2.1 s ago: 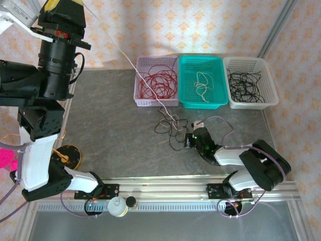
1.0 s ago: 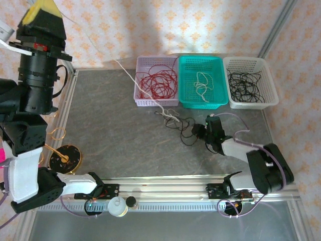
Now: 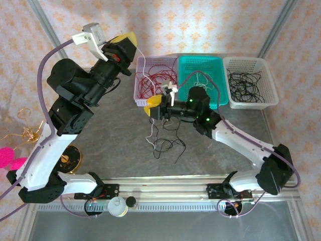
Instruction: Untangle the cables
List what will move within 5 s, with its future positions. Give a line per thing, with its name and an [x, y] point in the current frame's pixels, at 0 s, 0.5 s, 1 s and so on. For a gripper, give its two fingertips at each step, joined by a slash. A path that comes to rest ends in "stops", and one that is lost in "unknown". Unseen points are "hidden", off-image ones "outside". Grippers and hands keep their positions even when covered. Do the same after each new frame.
long white cable: [150, 93] [151, 97] [165, 86] [164, 76] [170, 61] [187, 56] [203, 64] [200, 81] [202, 91] [204, 92] [205, 92]
long black cable: [168, 140] [169, 138] [174, 136] [174, 135] [177, 131] [178, 128] stops
short black cable: [166, 139] [168, 136] [174, 131] [174, 132] [176, 135] [178, 141] [180, 147] stops
robot's left gripper: [132, 33]/[132, 33] [132, 47]/[150, 45] [150, 94]/[161, 99] [165, 103]/[174, 107] [177, 122]/[182, 125] [172, 130]/[175, 131] [167, 127]/[172, 129] [156, 127]/[163, 129] [157, 129]/[164, 131] [159, 129]/[166, 131] [156, 131]/[163, 132]
robot's right gripper: [145, 108]/[147, 102] [150, 78]/[150, 78] [161, 59]/[161, 59] [161, 55]/[161, 56] [183, 16]/[183, 17] [205, 3]/[205, 4] [210, 29]/[210, 29] [201, 71]/[201, 71] [199, 78]/[205, 83] [207, 74]/[215, 78] [202, 87]/[211, 90]

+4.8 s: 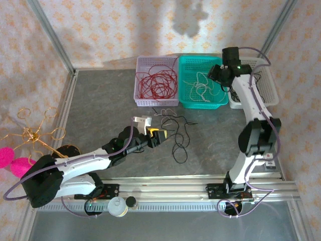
short white cable: [166, 116] [166, 116] [166, 116] [166, 116] [167, 116] [164, 123] [161, 127] stops
long black cable: [176, 127] [176, 127] [175, 127] [175, 126] [176, 120] [172, 120] [170, 122] [170, 121] [167, 112] [159, 97] [150, 81]
short black cable: [180, 147] [180, 147] [180, 147] [180, 147] [181, 141] [179, 139] [172, 138] [168, 141] [165, 142] [159, 142] [154, 142]
robot's left gripper: [159, 130]/[166, 132] [149, 133]/[157, 133] [145, 132]/[153, 132] [145, 133]/[153, 133] [144, 120]/[154, 121] [150, 102]/[161, 108] [149, 97]/[159, 103] [157, 96]/[158, 96] [160, 77]/[160, 77] [157, 54]/[157, 54] [142, 34]/[142, 34]
robot's right gripper: [211, 76]/[219, 80] [196, 119]/[205, 123] [191, 120]/[195, 127] [193, 122]/[193, 123] [193, 103]/[193, 103] [182, 100]/[183, 99] [179, 95]/[179, 95] [179, 96]/[179, 96] [168, 108]/[171, 101] [150, 97]/[155, 92] [146, 112]/[149, 110]

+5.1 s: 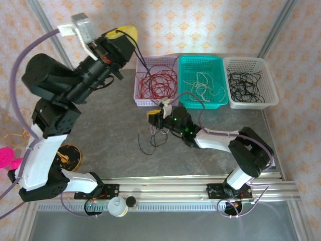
long black cable: [148, 78] [127, 92] [125, 95] [135, 94] [142, 101] [161, 104] [193, 86] [220, 73] [246, 61] [253, 55] [248, 53]
robot's left gripper: [134, 28]/[134, 28] [109, 6]/[109, 6] [110, 14]/[110, 14] [124, 29]/[124, 29] [133, 35]/[133, 35] [138, 42]/[138, 42] [135, 60]/[151, 63] [146, 98]/[157, 101] [151, 99]/[160, 101] [160, 95]/[169, 96] [162, 95]/[171, 96]
robot's right gripper: [147, 114]/[150, 113] [158, 129]/[159, 129] [155, 125]/[160, 122] [154, 108]/[159, 97] [142, 112]/[143, 98] [136, 98]/[136, 98] [181, 47]/[181, 47] [243, 15]/[244, 15] [276, 11]/[276, 11] [262, 39]/[262, 40] outside

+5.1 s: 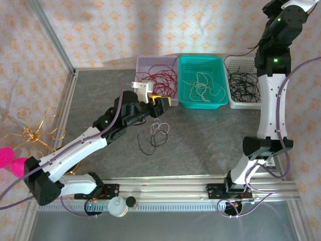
long black cable: [247, 52] [253, 60] [248, 65] [246, 72] [245, 73] [244, 75] [243, 76] [242, 75] [241, 75] stops
robot's left gripper: [161, 97]/[169, 98] [158, 103]/[166, 103] [162, 104]/[170, 105] [167, 107]/[174, 107] [170, 108]/[177, 109] [172, 117]/[179, 118] [177, 121]/[183, 121] [186, 113]/[192, 113] [188, 114]/[194, 114] [188, 114]/[194, 114] [177, 116]/[184, 117]
robot's right gripper: outside [275, 4]/[275, 5] [261, 10]/[261, 11] [255, 42]/[255, 42] [249, 53]/[249, 53] [264, 57]/[264, 57] [251, 56]/[251, 56] [242, 53]/[243, 53] [235, 65]/[236, 65] [235, 72]/[239, 76] [240, 65]/[246, 70]

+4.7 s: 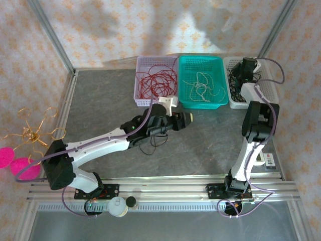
short black cable: [152, 142] [152, 142] [152, 142] [152, 142] [155, 136] [155, 125] [151, 126] [159, 115] [219, 70] [253, 64] [258, 71]
robot's left gripper: [185, 115]/[191, 115] [168, 117]/[175, 117] [143, 124]/[151, 122] [136, 143]/[145, 139] [143, 131]/[143, 131] [146, 100]/[146, 100] [148, 101]/[148, 101] [147, 100]/[156, 99] [146, 98]/[158, 97] [147, 107]/[158, 105] [153, 110]/[163, 108]
robot's right gripper: [238, 68]/[243, 73] [242, 69]/[248, 75] [197, 93]/[203, 96] [178, 120]/[185, 121] [174, 120]/[180, 120] [157, 130]/[159, 119] [151, 125]/[152, 116] [157, 113]/[157, 113] [212, 63]/[212, 63] [249, 60]/[250, 61] [254, 66]/[255, 67]

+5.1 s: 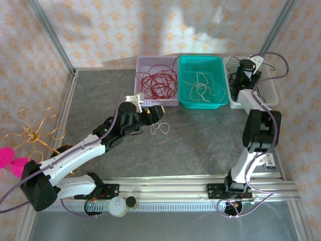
short black cable: [257, 73] [252, 80] [248, 84] stops
robot's left gripper: [153, 110]/[162, 108] [154, 111]/[163, 109] [149, 120]/[157, 117] [140, 135]/[148, 131] [139, 136]/[147, 133] [139, 136]/[146, 133] [138, 134]/[146, 131] [138, 138]/[146, 136] stops
robot's right gripper: [253, 68]/[254, 69] [240, 83]/[247, 87] [235, 75]/[244, 79] [171, 128]/[178, 126] [165, 128]/[171, 125] [165, 127]/[166, 126] [170, 114]/[170, 114] [171, 126]/[175, 124] [159, 126]/[165, 124] [164, 124]/[167, 124] [167, 122]/[167, 122]

